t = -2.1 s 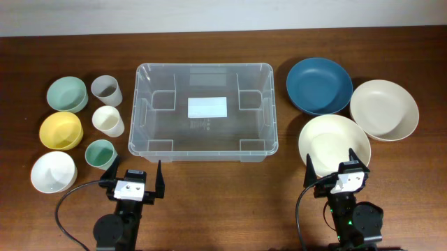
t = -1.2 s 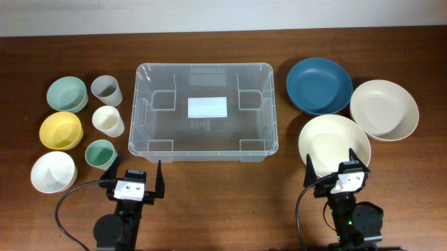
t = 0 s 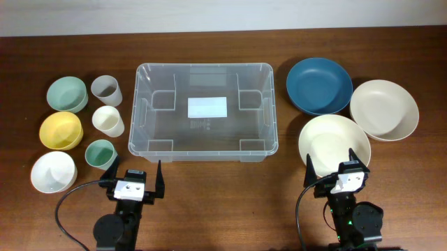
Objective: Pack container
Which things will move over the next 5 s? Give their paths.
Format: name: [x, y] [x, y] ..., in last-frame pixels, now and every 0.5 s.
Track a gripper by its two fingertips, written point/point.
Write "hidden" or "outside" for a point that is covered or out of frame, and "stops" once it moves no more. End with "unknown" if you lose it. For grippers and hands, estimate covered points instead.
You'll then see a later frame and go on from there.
large cream bowl: [335, 148] [335, 148] [335, 148] [335, 148] [335, 148] [335, 148] [335, 148] [335, 146] [349, 115] [351, 85] [212, 80]
robot's right gripper: [309, 155]/[346, 150] [303, 154]/[338, 145] [333, 129]/[377, 129] [345, 118]/[380, 137] [358, 144]/[385, 168] [343, 152]/[367, 174] [341, 154]/[364, 178] [344, 164]/[354, 177] [349, 176]/[349, 176] [377, 110]/[377, 110] [241, 90]/[241, 90]

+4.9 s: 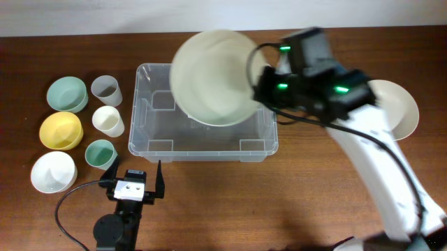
large cream bowl: [219, 77] [189, 94] [184, 108] [184, 117] stops
large beige bowl: [384, 110] [384, 110] [384, 110] [384, 110] [384, 110] [384, 110] [384, 109] [383, 108] [386, 110] [363, 106] [276, 75]
large blue bowl: [319, 85] [319, 85] [319, 85] [319, 85] [319, 85] [319, 85] [319, 85] [319, 85] [312, 83] [300, 80] [300, 80]
robot's right gripper: [252, 89]/[252, 89] [219, 105]/[219, 105] [215, 116]/[215, 116] [211, 124]/[216, 126] [204, 120]/[231, 127] [348, 47]/[379, 74] [388, 113]/[406, 142] [377, 122]/[392, 149] [387, 138]/[387, 138] [418, 124]/[418, 124] [314, 79]/[314, 79]

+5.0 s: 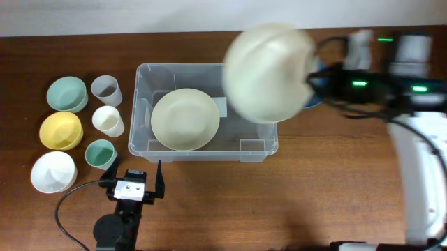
large beige bowl: [270, 73] [210, 96] [186, 108] [185, 113] [184, 119] [184, 119] [184, 119] [184, 119] [184, 119] [179, 121] [179, 121]
large blue bowl: [300, 80] [300, 80] [300, 80] [300, 80] [300, 80] [300, 80] [300, 80] [300, 80] [300, 80] [291, 83] [318, 54]
robot's right gripper: [303, 80]/[303, 80] [228, 98]/[228, 98] [218, 109]/[218, 109] [216, 113]/[217, 114] [210, 113]/[222, 116] [271, 47]/[309, 58] [332, 69]/[360, 89] [299, 89]/[325, 106] [299, 94]/[319, 107] [313, 100]/[314, 100] [346, 69]/[346, 69]

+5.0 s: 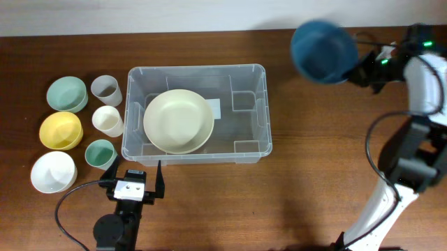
large blue bowl: [324, 52] [229, 81] [182, 101] [177, 115] [178, 120] stops
robot's left gripper: [119, 157]/[158, 161] [119, 157]/[158, 161] [119, 157]/[158, 161] [119, 157]/[158, 161] [119, 157]/[158, 161] [119, 157]/[158, 161] [119, 157]/[158, 161] [118, 157]/[157, 161] [118, 157]/[157, 161] [118, 157]/[157, 161] [95, 147]/[141, 147]
robot's right gripper: [344, 72]/[344, 72] [250, 67]/[250, 67] [211, 101]/[211, 101] [206, 110]/[206, 110] [192, 111]/[217, 111] [228, 82]/[263, 82] [332, 42]/[372, 56] [326, 91]/[360, 103] [324, 78]/[356, 91] stops

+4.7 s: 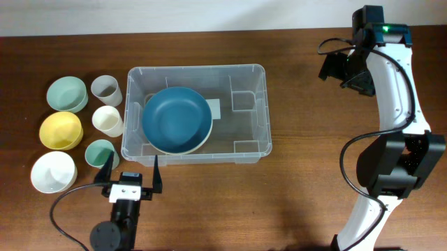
small yellow bowl: [61, 131] [61, 131] [61, 131] [61, 131] [61, 131] [61, 131] [61, 131] [61, 131] [58, 131] [40, 116] [33, 36]
robot's left gripper: [113, 151]/[154, 155] [78, 125]/[129, 123] [55, 52]/[105, 51] [8, 76]/[50, 58] [19, 132]/[40, 102] [23, 151]/[45, 123] [27, 159]/[52, 133] [37, 165]/[62, 141] [41, 153]/[51, 145] [24, 130]/[24, 130] [17, 48]/[17, 48]

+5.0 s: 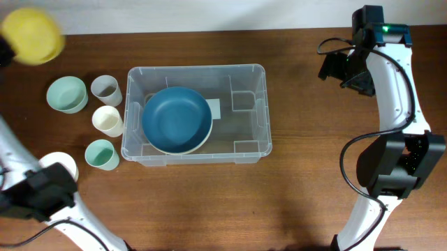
small yellow bowl: [33, 36] [157, 48] [229, 67] [229, 96] [230, 107] stops
robot's left gripper: [17, 48]/[17, 48] [184, 29]/[184, 29] [206, 64]/[206, 64] [209, 84]/[211, 85] [204, 76]/[220, 80] [101, 49]/[139, 43] [27, 99]/[57, 76] [38, 115]/[65, 93] [49, 124]/[75, 104] [51, 125]/[76, 106] [55, 121]/[71, 108]

